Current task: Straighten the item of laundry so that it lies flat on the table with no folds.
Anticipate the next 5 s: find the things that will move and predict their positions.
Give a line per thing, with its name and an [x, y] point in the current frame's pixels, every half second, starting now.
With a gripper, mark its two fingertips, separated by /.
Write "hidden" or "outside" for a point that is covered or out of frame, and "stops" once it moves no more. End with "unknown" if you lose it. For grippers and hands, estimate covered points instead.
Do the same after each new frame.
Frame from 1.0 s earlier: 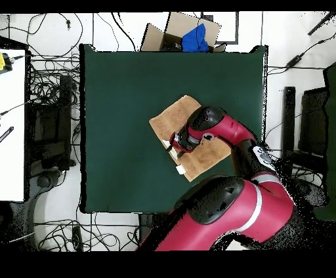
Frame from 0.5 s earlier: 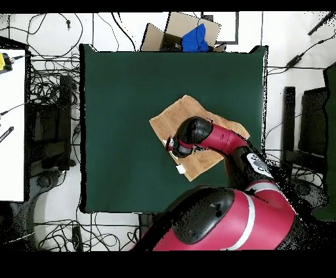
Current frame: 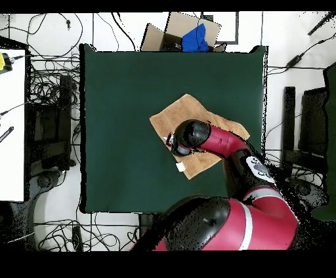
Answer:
gripper: [169, 145]/[178, 148] [178, 130]/[188, 133] [188, 118]/[198, 121] [192, 112]/[203, 116] [196, 102]/[207, 106] [195, 90]/[206, 94] [190, 83]/[200, 87] [186, 82]/[195, 86] [184, 81]/[193, 85] [183, 83]/[191, 87] [183, 87]/[192, 91]

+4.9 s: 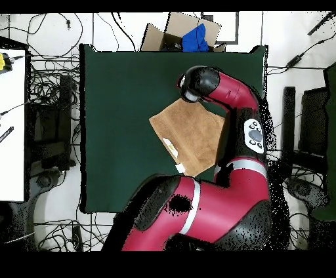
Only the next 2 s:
gripper: [182, 85]/[191, 89] [184, 95]/[193, 99] [184, 101]/[193, 105] stops

